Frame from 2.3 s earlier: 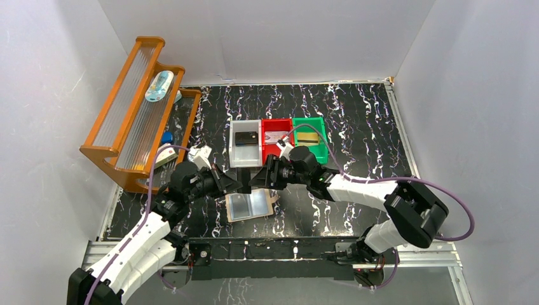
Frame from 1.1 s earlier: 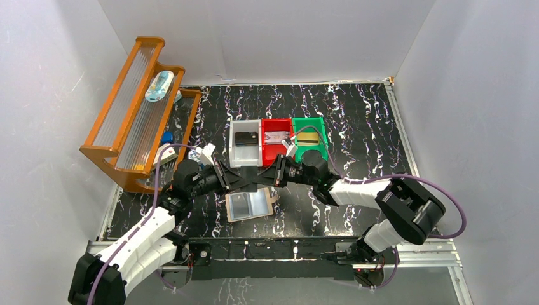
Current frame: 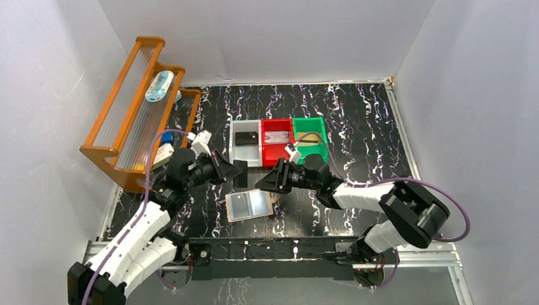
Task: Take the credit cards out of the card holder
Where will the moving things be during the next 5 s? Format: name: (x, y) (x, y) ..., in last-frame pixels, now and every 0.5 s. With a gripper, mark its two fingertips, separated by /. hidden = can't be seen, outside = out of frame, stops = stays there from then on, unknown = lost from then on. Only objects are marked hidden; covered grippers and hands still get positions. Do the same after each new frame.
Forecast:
black credit card: (240, 174) (238, 152) (241, 143) (244, 140) stops
robot's left gripper: (241, 169)/(242, 169) (240, 148)/(241, 149) (245, 140)/(245, 141) (246, 133)/(246, 134) (245, 130)/(245, 131) (247, 133)/(247, 134) (246, 133)/(248, 139) (246, 131)/(248, 140) (245, 128)/(248, 141) (244, 130)/(247, 142) (241, 125)/(249, 143)
robot's right gripper: (256, 184)/(260, 186) (270, 177)/(281, 178) (283, 175)/(298, 176) (284, 171)/(301, 172) (285, 172)/(302, 173) stops

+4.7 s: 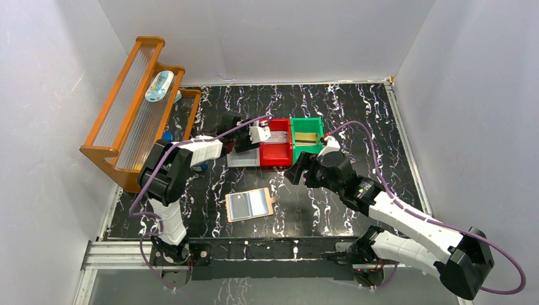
robot's left gripper: (244, 130)/(247, 142) (239, 122)/(250, 141) (208, 127)/(233, 137) (184, 171)/(208, 162) (169, 181)/(194, 169) (164, 181)/(189, 168) (165, 181)/(189, 168) (171, 181)/(195, 169) (190, 183)/(212, 173) (172, 187)/(194, 172) (172, 188)/(194, 173)
robot's right gripper: (285, 172)/(303, 174) (283, 176)/(302, 177) (270, 182)/(285, 183) (239, 201)/(256, 196) (234, 206)/(251, 200) (233, 207)/(250, 200) (233, 206)/(247, 201) (238, 204)/(249, 201) (237, 202)/(250, 200) (230, 204)/(248, 198) (232, 207)/(250, 200)

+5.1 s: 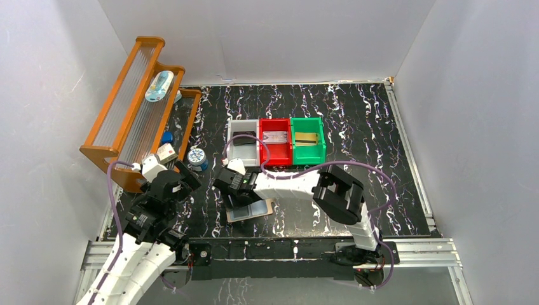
black credit card: (240, 206) (243, 204) (245, 202) (246, 202) (246, 202) (247, 202) (253, 202) (259, 202) stops
robot's left gripper: (172, 188)/(194, 173) (171, 188)/(194, 173) (184, 184)/(207, 173) (214, 193)/(233, 186) (227, 197)/(238, 192) (238, 204)/(246, 201) (245, 206)/(250, 204) (256, 201)/(261, 199) (248, 188)/(256, 186) (230, 197)/(239, 194) (233, 200)/(241, 198)
robot's right gripper: (232, 206)/(250, 200) (233, 206)/(247, 201) (238, 202)/(251, 200) (239, 199)/(251, 200) (240, 198)/(251, 200) (240, 198)/(251, 200) (238, 197)/(251, 200) (252, 186)/(272, 190) (265, 181)/(280, 185) (247, 196)/(255, 197) (243, 201)/(251, 203)

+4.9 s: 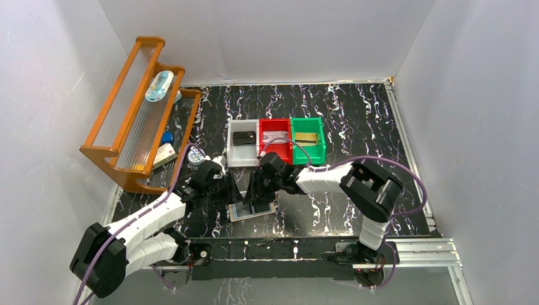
robot's right gripper: (243, 202)/(252, 203) (245, 203)/(250, 205) (246, 204)/(249, 205) (247, 205)/(249, 205) (247, 205)/(249, 205) (249, 205)/(249, 205) (254, 205)/(254, 205) stops

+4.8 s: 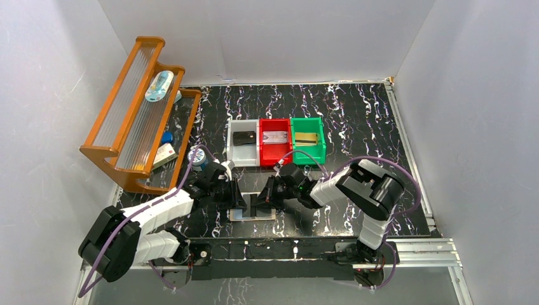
black credit card: (258, 206) (260, 203) (262, 201) (261, 195) (259, 188) (258, 184) (257, 181) (256, 181) (252, 176) (246, 167) (240, 157)
robot's left gripper: (242, 206)/(246, 206) (238, 206)/(242, 205) (236, 205)/(241, 204) (228, 197)/(248, 193) (234, 184)/(249, 179) (248, 188)/(255, 185) (254, 184)/(255, 183) (255, 181)/(255, 180) (254, 181)/(254, 181) (250, 176)/(251, 176) (244, 171)/(244, 171)
robot's right gripper: (253, 204)/(253, 204) (256, 204)/(256, 204) (264, 200)/(264, 200) (265, 193)/(265, 193) (262, 187)/(262, 187) (262, 182)/(262, 182) (262, 180)/(262, 180) (260, 179)/(260, 179) (259, 178)/(260, 179) (264, 176)/(270, 179) (275, 173)/(284, 178)

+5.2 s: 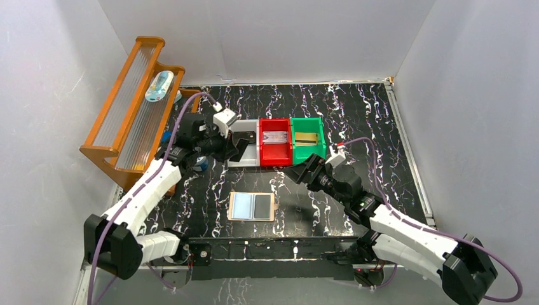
black credit card: (239, 150) (242, 143) (243, 138) stops
robot's left gripper: (238, 151)/(239, 151) (240, 136)/(240, 137) (239, 133)/(239, 134) (241, 133)/(241, 134) (241, 131)/(242, 135) (239, 127)/(243, 137) (229, 133)/(245, 146) (219, 161)/(240, 163) (217, 165)/(238, 163) (224, 169)/(243, 169) (235, 177)/(250, 178)
robot's right gripper: (284, 169)/(297, 174) (297, 159)/(311, 164) (302, 157)/(316, 164) (307, 157)/(320, 164) (309, 157)/(323, 164) (307, 159)/(321, 166) (286, 165)/(301, 171) (264, 184)/(276, 186) (261, 198)/(272, 200) (261, 203)/(269, 204) (261, 205)/(269, 207)

